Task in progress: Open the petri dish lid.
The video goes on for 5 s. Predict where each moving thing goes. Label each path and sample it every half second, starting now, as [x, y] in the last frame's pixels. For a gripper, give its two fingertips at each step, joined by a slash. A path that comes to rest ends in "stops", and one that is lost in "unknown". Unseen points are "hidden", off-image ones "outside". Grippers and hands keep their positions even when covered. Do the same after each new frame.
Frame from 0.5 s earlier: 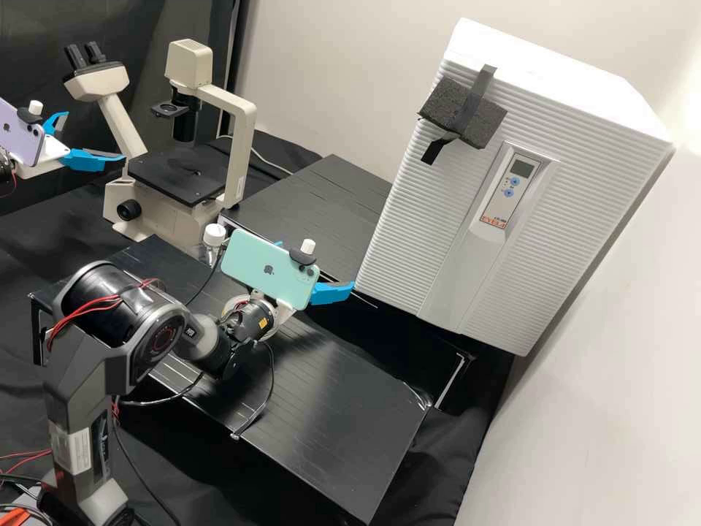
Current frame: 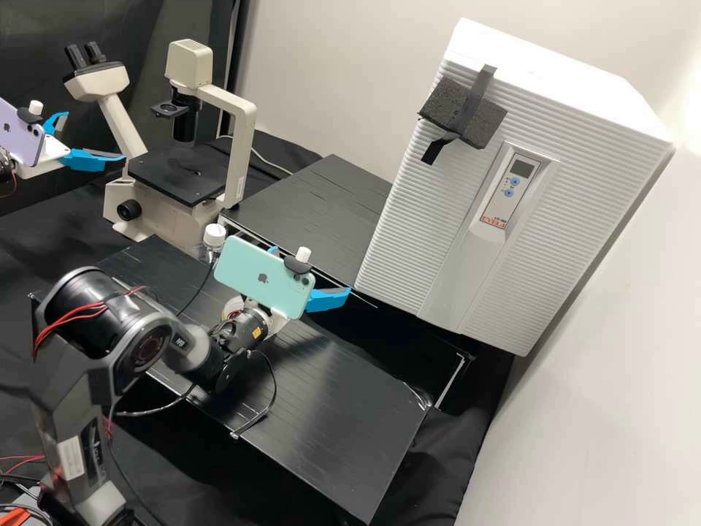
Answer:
robot's right gripper: [346, 295]/[275, 253] [299, 295]/[217, 258] [289, 312]/[206, 276] [292, 311]/[210, 276] [295, 316]/[214, 281] [294, 320]/[214, 285] [292, 321]/[212, 286] [292, 321]/[212, 286] [293, 321]/[214, 286] [303, 327]/[225, 289] [302, 327]/[224, 289]

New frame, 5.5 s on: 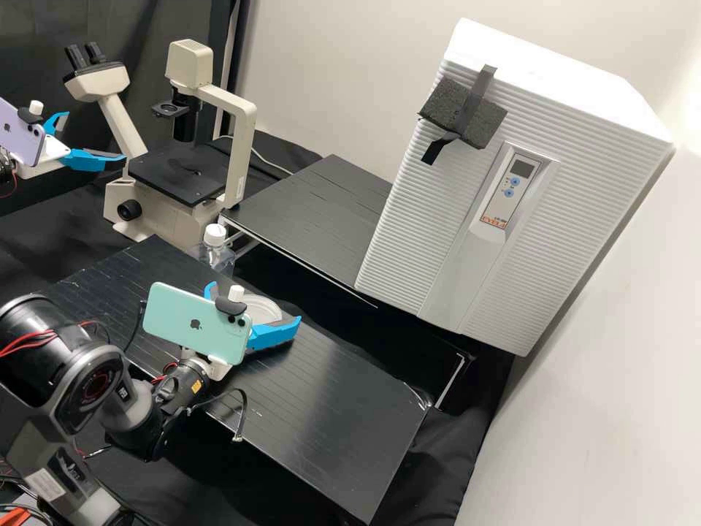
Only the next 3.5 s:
clear petri dish lid: [254, 316] [253, 315] [253, 314] [254, 313] [254, 313] [281, 311] [315, 346] [315, 359]
robot's right gripper: [296, 324]/[217, 289] [291, 319]/[224, 290] [291, 319]/[224, 290] [293, 320]/[226, 291] [293, 321]/[226, 291] [315, 324]/[250, 281] [351, 380]/[301, 319] [351, 385]/[290, 321]

